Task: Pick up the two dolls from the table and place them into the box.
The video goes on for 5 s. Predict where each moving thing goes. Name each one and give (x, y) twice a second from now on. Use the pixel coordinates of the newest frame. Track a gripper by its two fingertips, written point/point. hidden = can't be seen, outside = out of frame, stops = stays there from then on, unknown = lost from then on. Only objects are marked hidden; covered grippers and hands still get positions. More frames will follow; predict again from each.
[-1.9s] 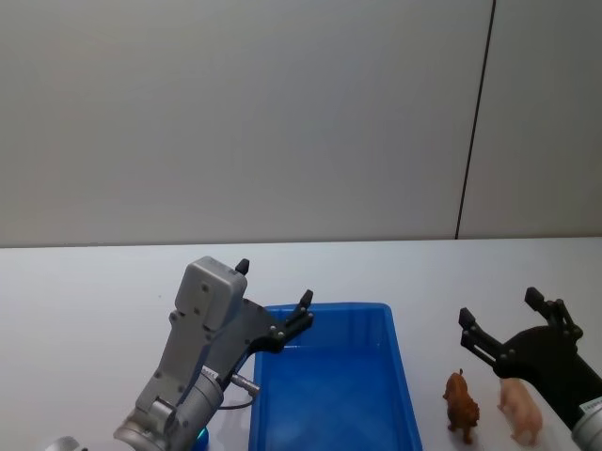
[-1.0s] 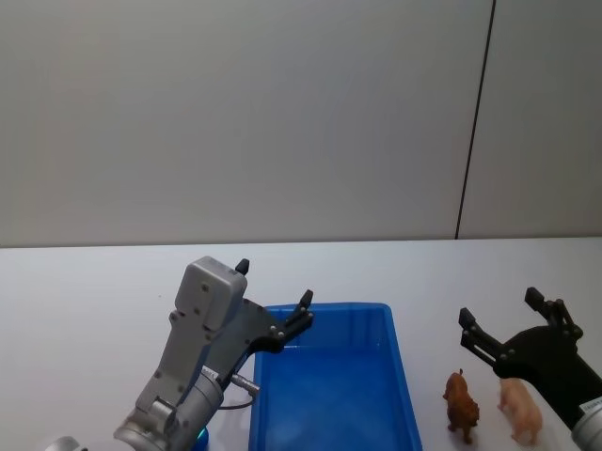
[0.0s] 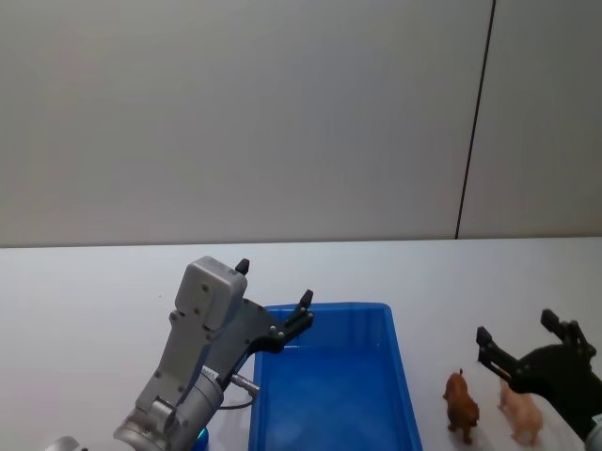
pink toy pig: (519, 404) (519, 404) (519, 404) (519, 404) (517, 395) (513, 381) (493, 361) (426, 345) (357, 372) (311, 428) (311, 428)
right gripper: (481, 329)/(546, 312) (499, 368)/(564, 354) (508, 395)/(571, 382) (502, 403)/(560, 390) (499, 399)/(548, 387) (498, 387)/(535, 377) (479, 370)/(509, 360) (414, 357)/(442, 342) (354, 353)/(388, 331) (330, 357)/(379, 326) (368, 357)/(424, 327)

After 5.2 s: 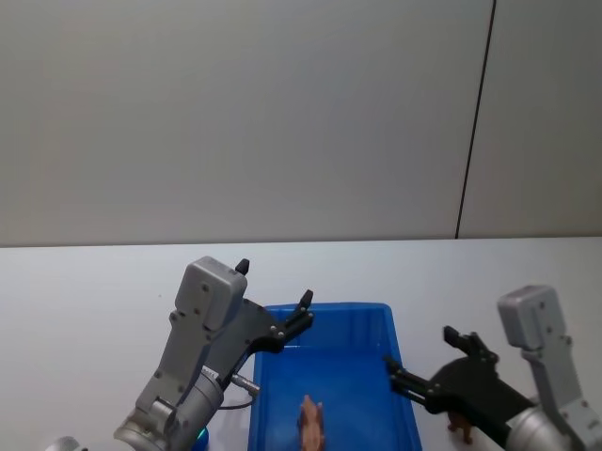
pink toy pig: (311, 428) (311, 428) (311, 428) (311, 428) (311, 428) (311, 428) (311, 428) (311, 428) (303, 431) (296, 432) (296, 432)
brown toy lion: (461, 406) (461, 406) (461, 406) (461, 406) (460, 399) (448, 371) (404, 335) (363, 420) (353, 427) (345, 433) (345, 433)
left gripper: (245, 261)/(309, 292) (245, 261)/(309, 292) (245, 261)/(309, 292) (245, 261)/(309, 292) (245, 261)/(309, 292) (245, 261)/(309, 292) (245, 261)/(309, 292) (245, 261)/(309, 292) (245, 261)/(309, 292) (241, 265)/(305, 296) (219, 284)/(283, 312)
right gripper: (388, 358)/(447, 329) (427, 386)/(487, 359) (439, 406)/(491, 381) (445, 415)/(487, 394) (451, 407)/(477, 391) (439, 382)/(467, 365) (398, 352)/(425, 329) (357, 348)/(397, 319) (382, 343)/(432, 317) (405, 340)/(465, 315) (422, 339)/(484, 317)

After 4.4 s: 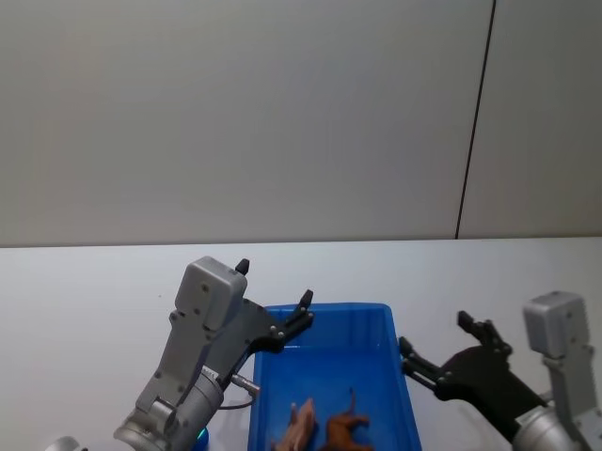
round blue toy: (188, 436) (188, 436) (188, 436) (188, 436) (188, 436) (188, 436) (188, 436) (190, 420) (207, 372) (259, 327) (318, 345)
left gripper: (245, 261)/(309, 292) (223, 280)/(287, 309) (201, 300)/(265, 325) (176, 327)/(241, 350) (158, 367)/(222, 387) (162, 398)/(216, 413) (173, 421)/(201, 430) (179, 406)/(200, 415) (197, 358)/(214, 368) (250, 314)/(265, 324) (286, 288)/(318, 309)
right gripper: (402, 340)/(461, 315) (419, 339)/(480, 316) (436, 339)/(499, 318) (447, 338)/(511, 319) stops

